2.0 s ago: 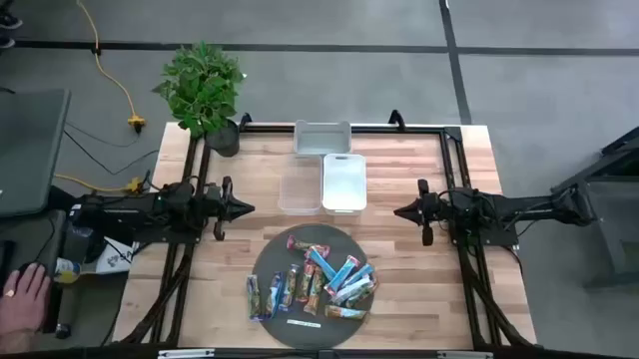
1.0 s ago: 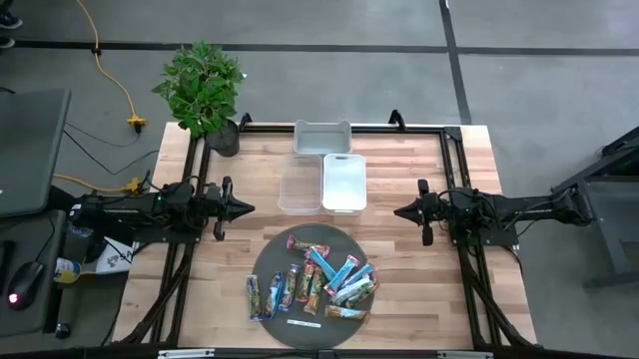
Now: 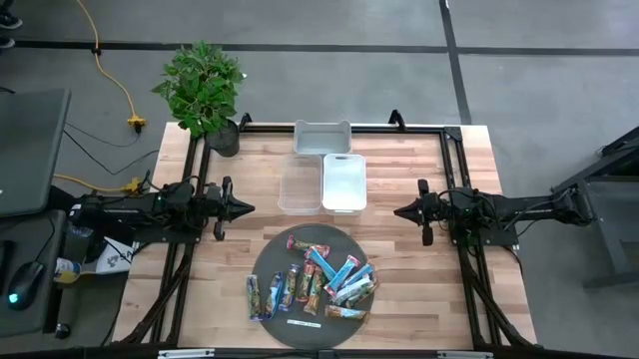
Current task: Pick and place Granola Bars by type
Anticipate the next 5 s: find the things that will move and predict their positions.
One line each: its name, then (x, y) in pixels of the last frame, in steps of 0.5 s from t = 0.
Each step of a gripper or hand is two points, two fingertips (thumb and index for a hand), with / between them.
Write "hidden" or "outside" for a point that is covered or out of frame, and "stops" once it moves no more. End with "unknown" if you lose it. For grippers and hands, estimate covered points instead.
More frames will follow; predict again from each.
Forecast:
robot's right gripper: (394, 213)/(394, 213) (395, 203)/(395, 203) (401, 195)/(401, 195) (381, 186)/(381, 186) (331, 208)/(331, 208) (333, 251)/(333, 251) (341, 256)/(341, 256) (354, 269)/(352, 265) (354, 271)/(346, 258) (347, 274)/(339, 261) (348, 274)/(341, 262)

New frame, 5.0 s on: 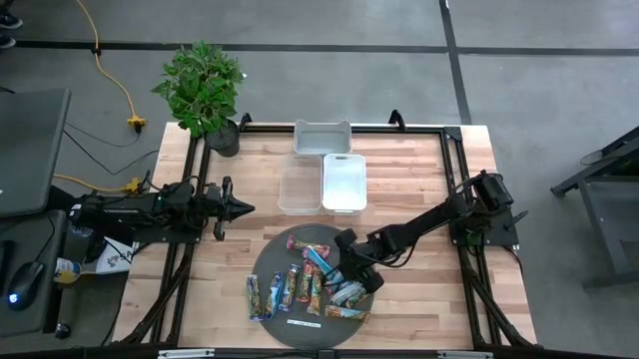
light blue granola bar: (339, 273) (337, 272) (330, 270) (300, 243) (306, 187) (320, 125) (329, 92) (327, 82) (325, 95) (329, 130) (316, 139)
hand on the right: outside outside outside outside outside (363, 355)/(375, 344) (366, 341)/(379, 328) (365, 334)/(378, 320) (359, 332)/(371, 318) (356, 342)/(368, 330) (344, 348)/(352, 336)
robot's right gripper: (348, 274)/(341, 262) (348, 273)/(344, 265) (340, 273)/(338, 267) (305, 250)/(305, 242) (290, 169)/(293, 162) (320, 113)/(324, 107) (333, 98)/(336, 93) (329, 89)/(333, 83) (331, 102)/(333, 96) (340, 137)/(341, 132) (321, 140)/(322, 135)

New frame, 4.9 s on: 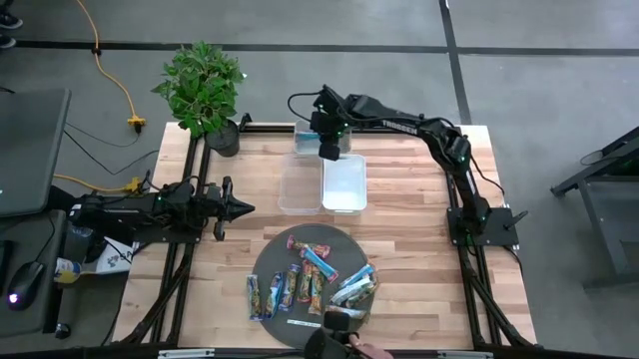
light blue granola bar: (316, 138) (317, 141) (324, 141) (328, 143) stops
robot's right gripper: (321, 140)/(322, 134) (322, 146)/(323, 141) (328, 145)/(329, 140) (329, 148)/(331, 140) (320, 127)/(324, 116) (317, 156)/(320, 147) (320, 212)/(317, 204) (333, 286)/(329, 275) (329, 308)/(333, 297) (320, 271)/(323, 259) (314, 270)/(318, 258)

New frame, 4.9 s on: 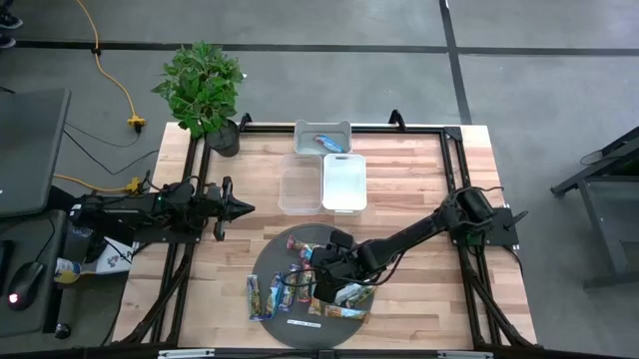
light blue granola bar: (319, 263) (319, 263) (319, 263) (318, 263) (316, 263) (314, 262) (306, 260) (295, 254) (281, 245) (283, 226) (304, 184)
robot's right gripper: (315, 270)/(318, 258) (314, 267)/(319, 256) (313, 267)/(318, 256) (313, 268)/(318, 258) (313, 264)/(317, 257) (309, 265)/(312, 261) (304, 263)/(306, 260) (290, 261)/(291, 258) (274, 253)/(274, 250) (268, 249)/(267, 246) (292, 189)/(291, 186)

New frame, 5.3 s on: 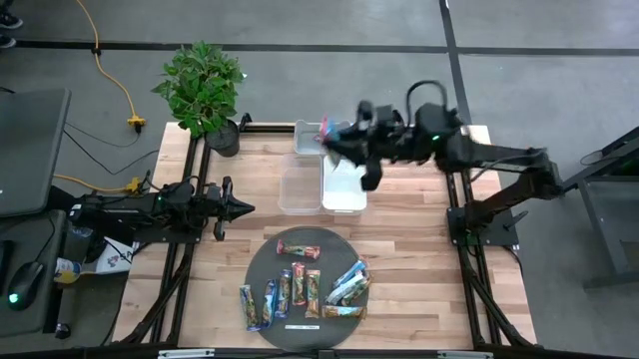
light blue granola bar: (330, 141) (336, 76) (335, 62) (332, 80) (328, 102) (325, 122) (323, 133) (327, 143) (330, 149) stops
robot's right gripper: (320, 143)/(320, 138) (325, 79)/(327, 76) (325, 61)/(327, 58) (327, 81)/(329, 78) (324, 105)/(325, 102) (325, 126)/(325, 123) (319, 137)/(319, 134) (329, 152)/(329, 150) (330, 154)/(331, 151) (329, 156)/(330, 149) (317, 137)/(318, 128)

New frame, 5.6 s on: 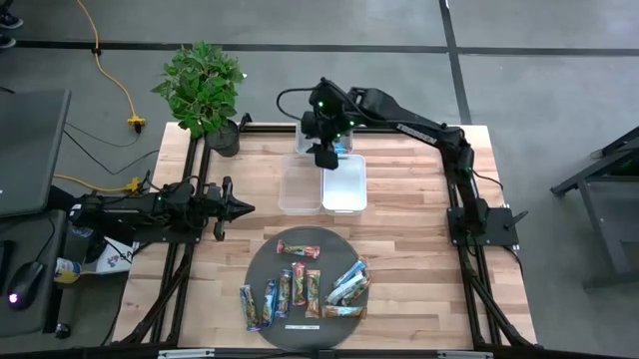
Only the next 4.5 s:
robot's right gripper: (306, 153)/(306, 141) (301, 191)/(301, 178) (302, 240)/(304, 225) (309, 264)/(311, 251) (305, 256)/(308, 244) (300, 251)/(303, 235) (300, 252)/(302, 235) (299, 254)/(302, 238) (300, 257)/(303, 242) (302, 256)/(304, 243)

